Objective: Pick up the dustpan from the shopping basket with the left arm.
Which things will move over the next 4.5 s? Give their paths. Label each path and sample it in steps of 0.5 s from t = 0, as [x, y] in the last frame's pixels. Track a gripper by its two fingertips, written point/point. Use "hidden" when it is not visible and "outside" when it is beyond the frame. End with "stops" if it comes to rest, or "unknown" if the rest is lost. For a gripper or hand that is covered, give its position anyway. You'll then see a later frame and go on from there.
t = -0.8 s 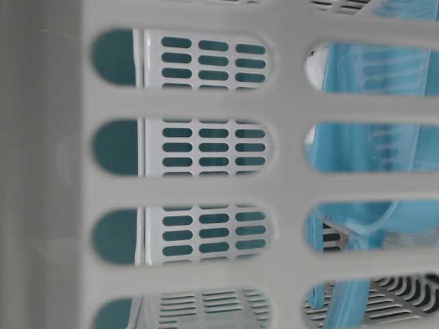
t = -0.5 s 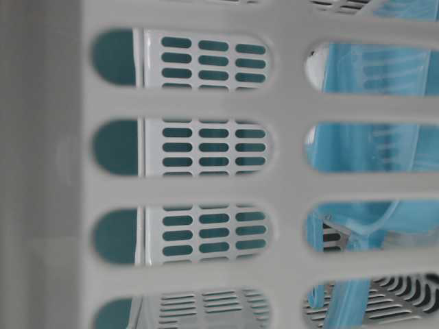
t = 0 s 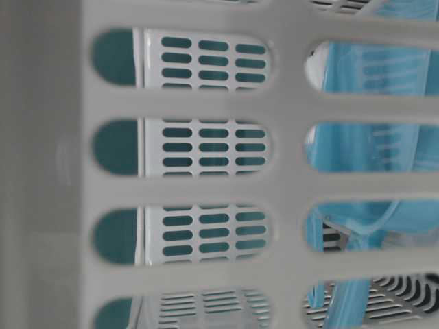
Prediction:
blue plastic dustpan: [381, 136] [381, 136] [381, 136] [379, 132] [376, 127] hidden hidden hidden hidden hidden
left gripper: outside outside [307, 234]/[292, 257] [327, 239]/[322, 265] [351, 244]/[362, 275] outside outside outside outside outside

